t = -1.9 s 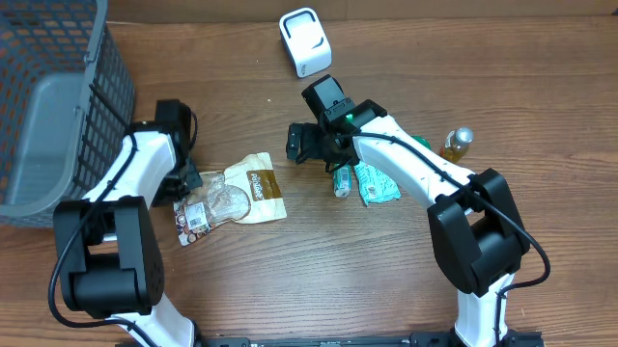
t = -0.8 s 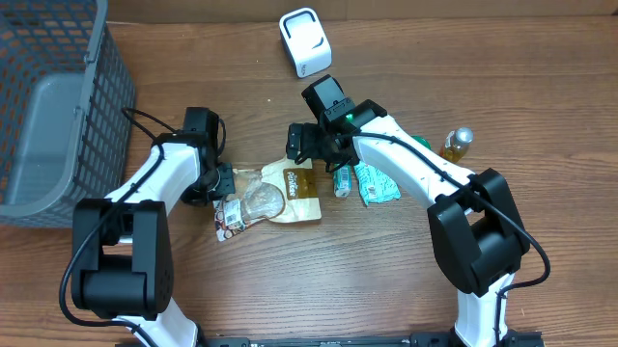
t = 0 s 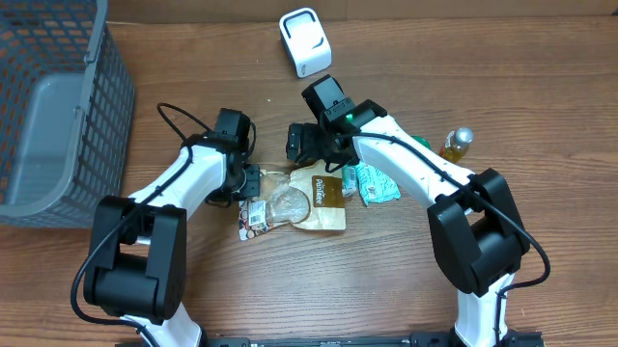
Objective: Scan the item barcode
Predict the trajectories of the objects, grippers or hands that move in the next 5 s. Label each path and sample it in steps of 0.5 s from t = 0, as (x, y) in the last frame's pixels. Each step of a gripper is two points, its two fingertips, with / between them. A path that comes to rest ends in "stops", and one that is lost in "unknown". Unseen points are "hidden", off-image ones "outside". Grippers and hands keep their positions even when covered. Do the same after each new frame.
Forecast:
robot's left gripper: (243, 194)/(244, 194) (244, 188)/(244, 188) (233, 190)/(233, 189) (231, 192)/(235, 191) (232, 191)/(233, 191) (232, 191)/(234, 191) (232, 191)/(234, 191) (233, 190)/(234, 190) (233, 190)/(234, 190) (233, 194)/(233, 194) (242, 194)/(242, 194)

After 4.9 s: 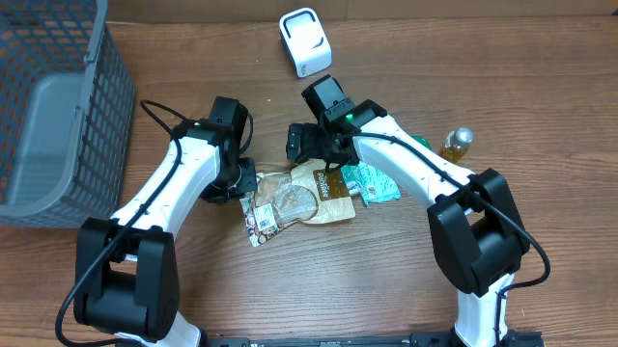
beige and clear snack pouch: (295, 200) (295, 200) (295, 200) (295, 200) (290, 202) (284, 205) (279, 205) (275, 205) (274, 206) (275, 208) (278, 213)
robot's left gripper: (239, 194)/(239, 194) (246, 193)/(246, 193) (249, 199)/(250, 199) (250, 199)/(250, 199) (250, 199)/(250, 199) (250, 198)/(250, 198) (250, 197)/(250, 197) (246, 190)/(246, 190) (191, 132)/(200, 129) (155, 143)/(200, 128) (155, 143)/(200, 128)
robot's right gripper: (294, 151)/(335, 154) (292, 154)/(332, 157) (302, 168)/(341, 170) (298, 179)/(337, 180) (285, 184)/(317, 189) (279, 185)/(299, 189) (282, 187)/(292, 189) (282, 189)/(289, 190) (283, 190)/(289, 191) stops

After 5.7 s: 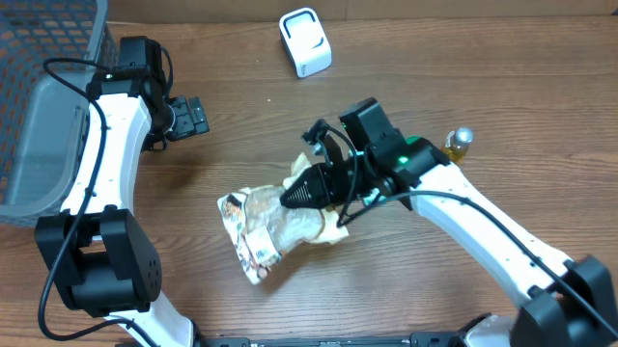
beige and clear snack pouch: (281, 219) (285, 230) (288, 241) (291, 247) (292, 246) (294, 242) (296, 222) (297, 202) (297, 200) (289, 139) (291, 95)
robot's right gripper: (288, 201)/(292, 200) (294, 225)/(298, 224) (295, 227)/(299, 225) (295, 227)/(299, 226) (295, 228)/(299, 226) (297, 222)/(302, 220) (307, 196)/(314, 195) (306, 187)/(313, 186) (305, 186)/(311, 185) (299, 137)/(305, 136) (305, 38)/(313, 35)

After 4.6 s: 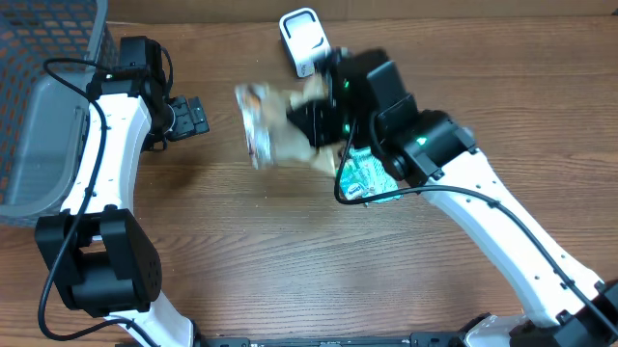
beige and clear snack pouch: (287, 123) (292, 88) (298, 52) (302, 31) (302, 28) (303, 17) (296, 46) (292, 127) (338, 171) (376, 203) (383, 212)
robot's right gripper: (295, 105)/(302, 104) (303, 35)/(311, 31) (301, 24)/(306, 20) (299, 30)/(303, 25) (301, 36)/(306, 32) (303, 36)/(308, 33) (317, 34)/(324, 31) (294, 124)/(300, 123) (343, 161)/(349, 161) (386, 176)/(393, 175) (396, 186)/(403, 185)

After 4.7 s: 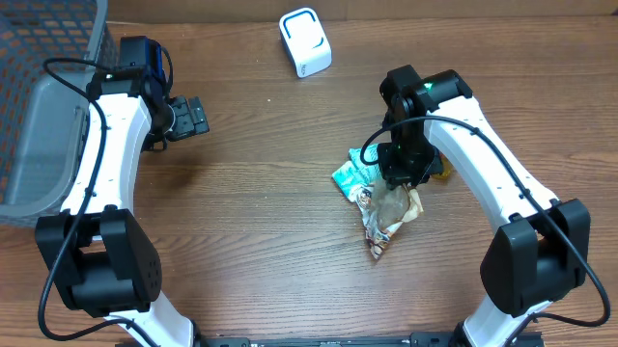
beige and clear snack pouch: (388, 211) (380, 213) (371, 209) (361, 210) (354, 215) stops
robot's right gripper: (395, 185)/(401, 184) (388, 190)/(394, 189) (372, 182)/(377, 180) (367, 180)/(393, 169) (348, 146)/(390, 137) (337, 149)/(379, 140) (337, 149)/(379, 141) (337, 149)/(379, 141) (337, 149)/(379, 140) (338, 148)/(380, 140) (328, 146)/(371, 135)

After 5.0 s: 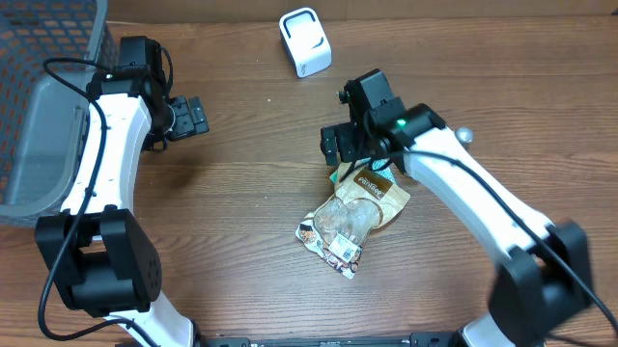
robot's right gripper: (328, 146)/(371, 135) (346, 122)/(399, 106) (395, 159)/(452, 140) (418, 228)/(470, 206) (422, 231)/(471, 208) (433, 201)/(486, 179) (421, 199)/(469, 186) (417, 203)/(463, 193) stops

